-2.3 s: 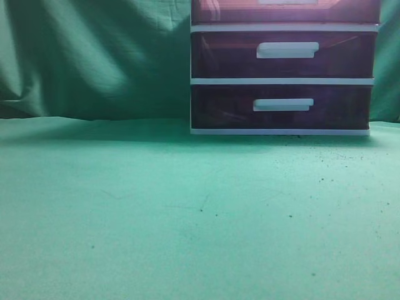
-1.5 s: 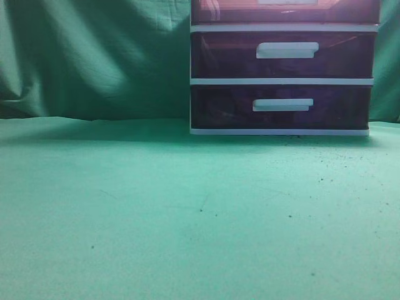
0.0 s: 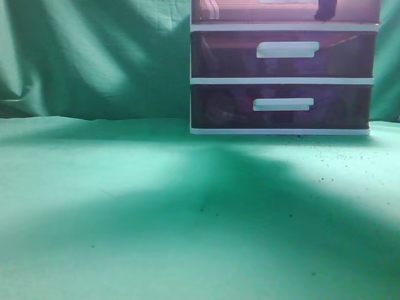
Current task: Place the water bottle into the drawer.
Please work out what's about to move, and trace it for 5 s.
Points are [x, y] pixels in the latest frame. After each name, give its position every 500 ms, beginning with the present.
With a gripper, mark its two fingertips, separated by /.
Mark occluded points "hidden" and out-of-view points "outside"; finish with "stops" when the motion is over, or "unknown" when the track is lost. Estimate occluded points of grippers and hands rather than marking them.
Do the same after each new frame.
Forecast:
translucent purple drawer: [285, 10] [285, 10] [287, 10] [296, 9] stops
black gripper: [321, 19]/[292, 0] [319, 22]/[290, 0] [324, 19]/[295, 0] [342, 8]/[324, 0] [361, 14]/[351, 0] [374, 13]/[365, 0] outside [397, 13]/[395, 0] stops

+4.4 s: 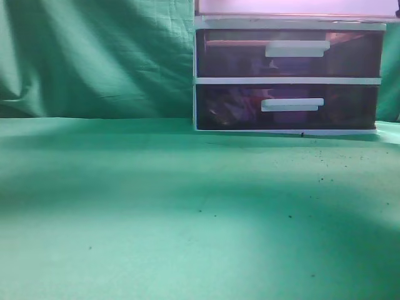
translucent purple drawer: [298, 8] [298, 8] [298, 8] [298, 8] [298, 8] [298, 8] [295, 9] [289, 9] stops
clear water bottle: hidden [238, 4] [246, 4] [278, 4] [319, 5] [328, 6] [313, 7] [299, 9] [296, 11] stops
black gripper: [398, 14]/[396, 0] [397, 14]/[396, 0] [397, 14]/[396, 0] [395, 13]/[394, 0] [394, 13]/[394, 0] [394, 10]/[394, 0] [362, 8]/[351, 0] [326, 16]/[302, 0] [317, 23]/[285, 1] [308, 23]/[279, 2] [298, 28]/[267, 24]

